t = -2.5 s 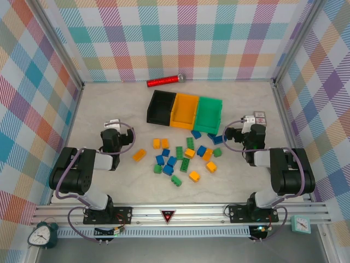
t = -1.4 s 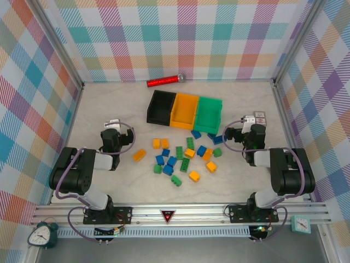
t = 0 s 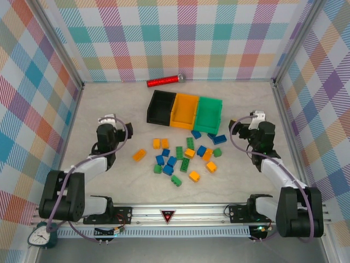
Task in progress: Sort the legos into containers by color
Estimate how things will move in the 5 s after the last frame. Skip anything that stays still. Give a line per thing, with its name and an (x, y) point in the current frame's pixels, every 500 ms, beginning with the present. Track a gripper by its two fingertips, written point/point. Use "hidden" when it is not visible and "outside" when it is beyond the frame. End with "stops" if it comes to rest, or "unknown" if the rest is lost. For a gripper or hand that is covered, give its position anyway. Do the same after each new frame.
black bin: (161, 108) (161, 108) (161, 108) (161, 108) (161, 108) (161, 108) (161, 108) (159, 109) (152, 115) (146, 120) (146, 120)
yellow bin: (184, 111) (184, 111) (184, 111) (184, 111) (184, 111) (184, 111) (184, 111) (182, 112) (176, 116) (171, 119) (171, 119)
green bin: (208, 115) (208, 115) (208, 115) (208, 115) (208, 115) (208, 115) (208, 115) (207, 115) (201, 116) (196, 118) (196, 118)
small yellow brick: (156, 144) (156, 144) (156, 144) (156, 144) (156, 144) (155, 143) (156, 124) (156, 112) (149, 122) (143, 127) hidden
small blue brick: (212, 135) (212, 135) hidden hidden hidden hidden hidden hidden hidden (204, 137) (204, 137)
robot's left gripper: (108, 127)/(126, 124) (118, 126)/(134, 119) (136, 136)/(150, 129) (145, 141)/(160, 139) (151, 142)/(160, 141) (154, 143)/(157, 143) (155, 115)/(159, 115) (154, 110)/(158, 110) (143, 127)/(147, 127) (132, 125)/(147, 125) (132, 154)/(146, 154)
robot's right gripper: (233, 120)/(252, 121) (222, 120)/(237, 126) (212, 130)/(228, 133) (211, 131)/(228, 134) (210, 132)/(228, 135) (211, 132)/(228, 134) (210, 132)/(227, 134) stops

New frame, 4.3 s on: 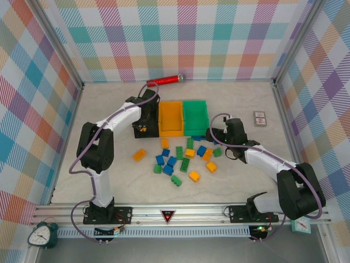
long yellow brick: (139, 155) (139, 155) (139, 155) hidden hidden hidden (146, 163) (146, 160) (145, 142) (144, 121) (145, 120)
robot's left gripper: (138, 124)/(146, 125) (130, 143)/(145, 143) (133, 158)/(147, 158) (138, 156)/(144, 157) (131, 158)/(145, 157) (133, 173)/(145, 169) (138, 170)/(149, 165) (142, 163)/(148, 161) (142, 147)/(145, 146) (136, 119)/(149, 115) (151, 135)/(164, 133)

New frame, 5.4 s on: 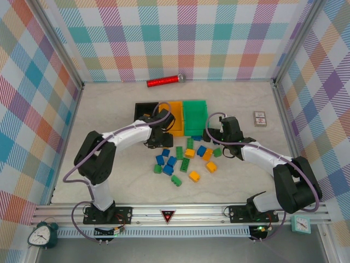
small yellow brick: (165, 143) (165, 143) hidden hidden hidden (148, 129) stops
small yellow brick: (211, 167) (211, 167) (211, 167) (211, 167) (211, 167) (211, 167) hidden hidden hidden (146, 117) (145, 117)
robot's left gripper: (157, 145)/(169, 144) (163, 144)/(167, 144) (150, 128)/(154, 127) (135, 120)/(149, 119) (134, 132)/(148, 130) (141, 156)/(155, 154) (146, 154)/(159, 152) (140, 152)/(154, 150) (139, 162)/(152, 158) (142, 170)/(154, 165) (152, 164)/(164, 161)
robot's right gripper: (206, 133)/(224, 134) (206, 133)/(224, 134) (206, 133)/(224, 134) (206, 133)/(223, 134) (205, 140)/(221, 141) (206, 162)/(223, 163) (201, 167)/(215, 166) (201, 164)/(206, 163) (162, 126)/(167, 125) (143, 110)/(154, 107) (162, 121)/(173, 118)

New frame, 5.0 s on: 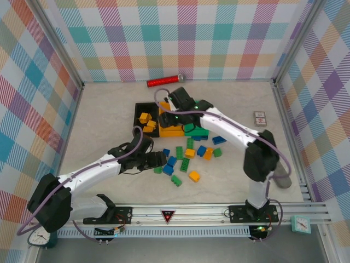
small yellow brick: (194, 176) hidden hidden hidden hidden hidden hidden hidden (154, 115) stops
robot's left gripper: (152, 164)/(164, 161) (151, 161)/(163, 157) (151, 160)/(163, 156) (147, 159)/(158, 155) (138, 168)/(149, 163) (135, 171)/(146, 165) (136, 171)/(148, 165) (150, 160)/(162, 158) (172, 151)/(184, 152) (183, 152)/(194, 154) (184, 152)/(195, 155)
robot's right gripper: (162, 122)/(173, 119) (193, 160)/(205, 156) (192, 177)/(202, 172) (191, 176)/(196, 174) (158, 144)/(163, 142) (142, 114)/(149, 113) (147, 119)/(157, 115) (170, 129)/(181, 125) (207, 142)/(219, 142) (219, 150)/(232, 152) (219, 153)/(231, 155)

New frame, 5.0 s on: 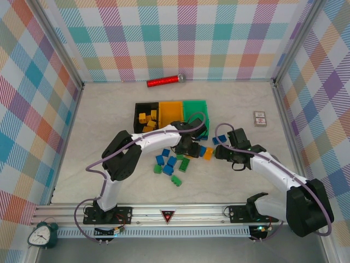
small yellow brick: (189, 154) hidden hidden hidden (150, 110) hidden hidden (150, 117) stops
robot's left gripper: (184, 152)/(195, 155) (185, 153)/(193, 155) (177, 136)/(186, 137) (144, 109)/(152, 108) (138, 101)/(151, 101) (138, 118)/(153, 116) (140, 135)/(154, 133) (143, 142)/(157, 140) (142, 142)/(157, 140) (139, 146)/(154, 143) (135, 151)/(149, 146)
robot's right gripper: (219, 153)/(231, 155) (219, 153)/(231, 155) (219, 153)/(231, 155) (219, 153)/(231, 155) (219, 153)/(231, 155) (215, 155)/(227, 157) (206, 156)/(216, 158) (202, 151)/(213, 154) (202, 150)/(207, 151) (202, 146)/(205, 146) (193, 135)/(196, 136)

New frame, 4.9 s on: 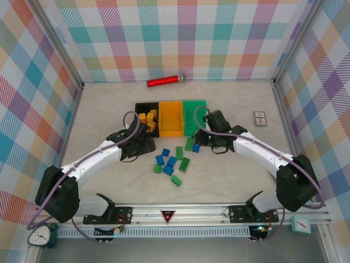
small blue brick: (172, 161) (172, 161) (172, 161) (172, 161) (172, 161) (172, 161) (172, 161) (181, 139) (190, 116) (195, 113) (198, 116)
robot's left gripper: (136, 150)/(150, 146) (129, 156)/(142, 149) (126, 162)/(140, 156) (144, 159)/(157, 156) (163, 154)/(175, 155) (167, 158)/(177, 160) (169, 159)/(175, 160) (172, 150)/(177, 151) (187, 112)/(193, 112) (184, 114)/(197, 115) (163, 136)/(176, 135)
robot's right gripper: (196, 139)/(200, 140) (164, 122)/(168, 122) (142, 117)/(151, 116) (166, 132)/(175, 131) (194, 147)/(203, 147) (209, 149)/(219, 150) (212, 150)/(222, 152) (213, 152)/(222, 153) (215, 154)/(225, 155) (214, 155)/(225, 157) (210, 142)/(220, 144)

